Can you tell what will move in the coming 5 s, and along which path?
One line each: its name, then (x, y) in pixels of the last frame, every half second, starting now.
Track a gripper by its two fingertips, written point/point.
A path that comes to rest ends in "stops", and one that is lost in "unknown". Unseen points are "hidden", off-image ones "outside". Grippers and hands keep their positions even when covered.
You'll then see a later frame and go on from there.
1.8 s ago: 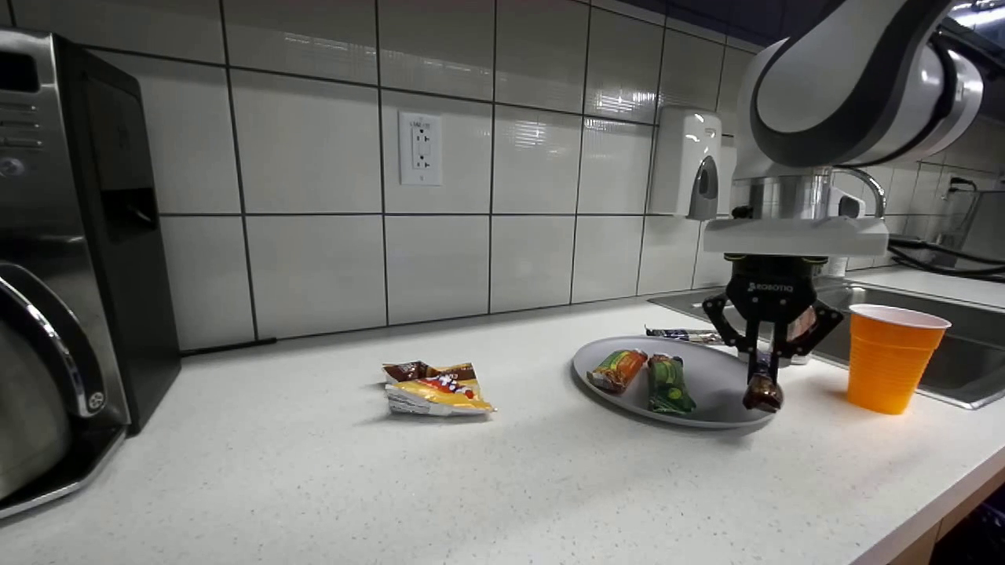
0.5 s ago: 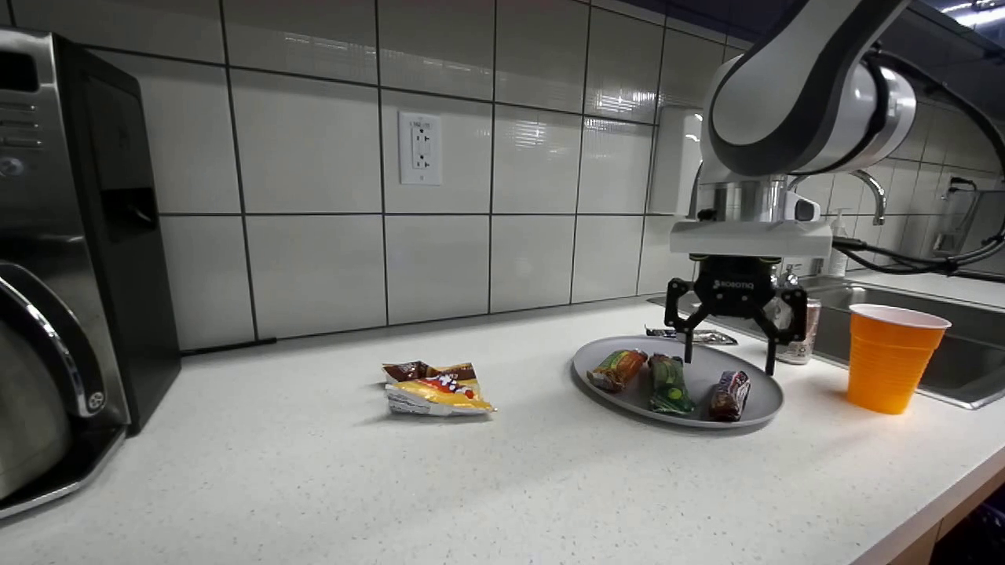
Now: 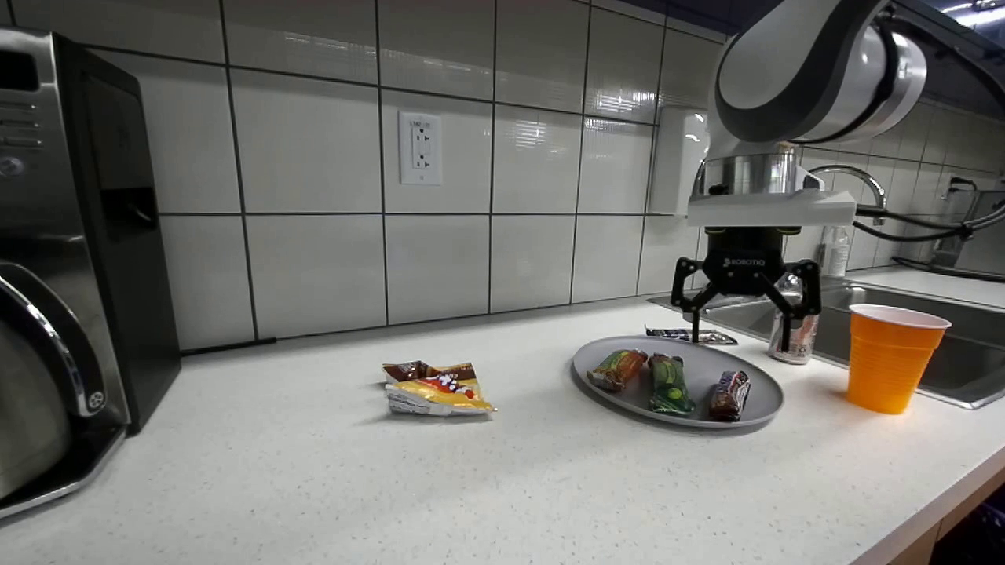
gripper: (779, 350)/(698, 343) (798, 330)/(720, 330) (815, 316)/(746, 320) (796, 306)/(739, 313) (762, 302)/(716, 311) (749, 295)/(721, 300) (761, 291)/(752, 296) (753, 292)/(759, 297) (740, 292)/(754, 297) (724, 302)/(743, 311) (706, 310)/(726, 322)

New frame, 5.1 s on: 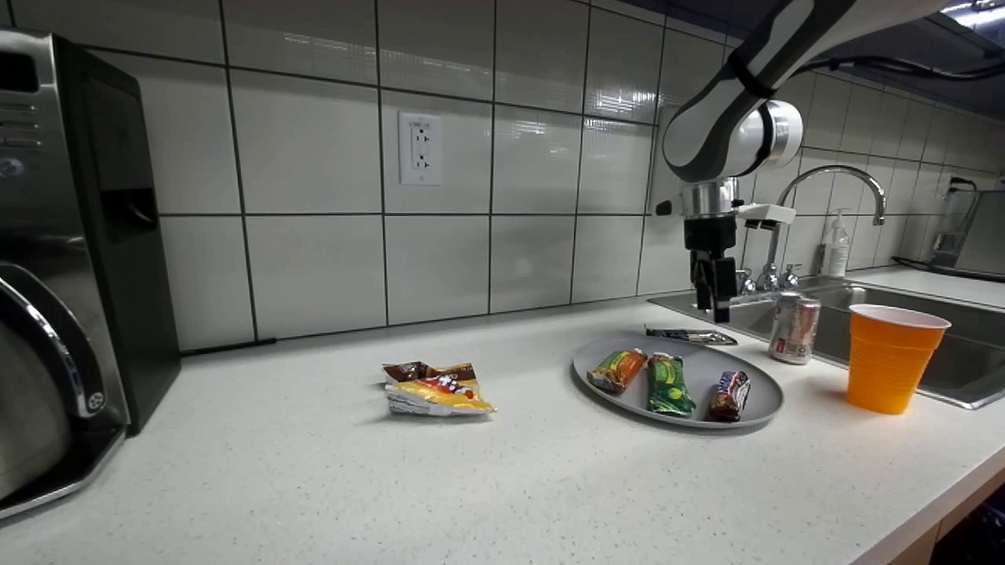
long black snack bar: (691, 336) (691, 336) (691, 336) (691, 336) (691, 336) (691, 336) (691, 336) (690, 336) (687, 334) (686, 327) (685, 306)
gripper: (704, 310)/(724, 323) (690, 310)/(711, 323) (684, 310)/(704, 324) (681, 314)/(701, 328) (681, 318)/(701, 332) (681, 325)/(701, 340) (684, 329)/(703, 344) (685, 334)/(703, 348) (687, 336)/(694, 342) (686, 333)/(692, 338) (685, 310)/(691, 315)

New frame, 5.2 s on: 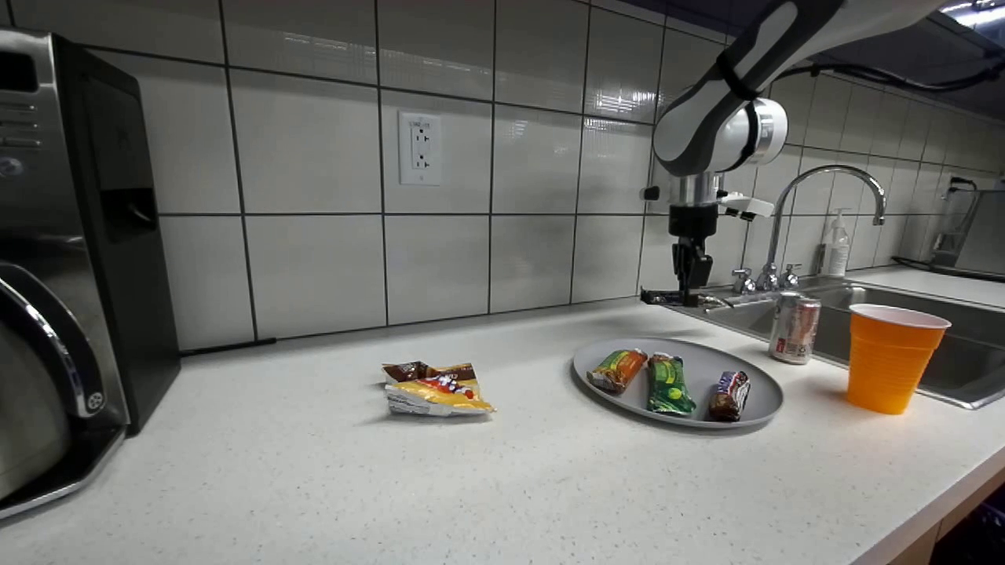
long black snack bar: (685, 298) (680, 297) (672, 307) (671, 316) (677, 322) (681, 329) (684, 337) (683, 349) (680, 359) stops
gripper: (685, 302)/(691, 308) (682, 299)/(687, 304) (672, 312)/(675, 317) (675, 320)/(677, 325) (682, 326)/(682, 332) (686, 334)/(685, 339) (688, 341)/(686, 346) (688, 349)/(686, 355) (687, 344)/(682, 356) (685, 327)/(673, 341) (694, 320)/(674, 334)

